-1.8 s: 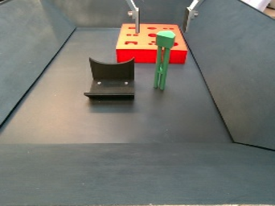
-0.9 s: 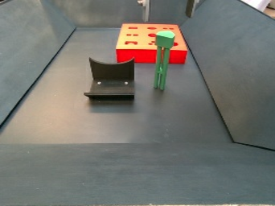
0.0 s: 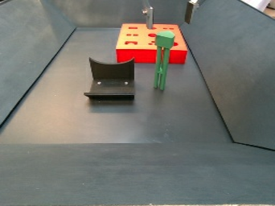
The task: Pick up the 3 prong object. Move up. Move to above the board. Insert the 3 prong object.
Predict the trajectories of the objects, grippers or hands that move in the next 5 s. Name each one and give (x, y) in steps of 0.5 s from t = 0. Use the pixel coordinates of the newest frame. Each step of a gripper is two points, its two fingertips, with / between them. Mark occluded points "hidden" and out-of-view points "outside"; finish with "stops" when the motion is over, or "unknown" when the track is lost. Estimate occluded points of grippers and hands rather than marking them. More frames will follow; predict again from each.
green three-prong object: (163, 58) (163, 58) (163, 58) (163, 58) (163, 58) (167, 58) (170, 58) (169, 57) (172, 41) (188, 18) (195, 10)
gripper: (152, 27)/(185, 22) (151, 29)/(187, 28) (152, 32)/(187, 36) (155, 43)/(187, 50) (156, 46)/(187, 53) (164, 48)/(178, 51) (167, 47)/(181, 50) (166, 47)/(180, 50) (168, 27)/(184, 30) (183, 8)/(200, 9) outside

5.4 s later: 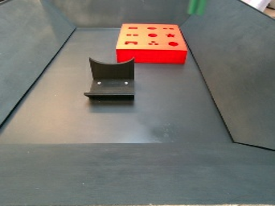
green three-prong object: (197, 6) (171, 1) hidden hidden hidden hidden hidden hidden (140, 3) (140, 6) (141, 7)

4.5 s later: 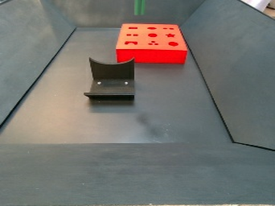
green three-prong object: (140, 6) (141, 7) (142, 8) (143, 8) (145, 10) (149, 10) (151, 11) (152, 12) (152, 13) stops

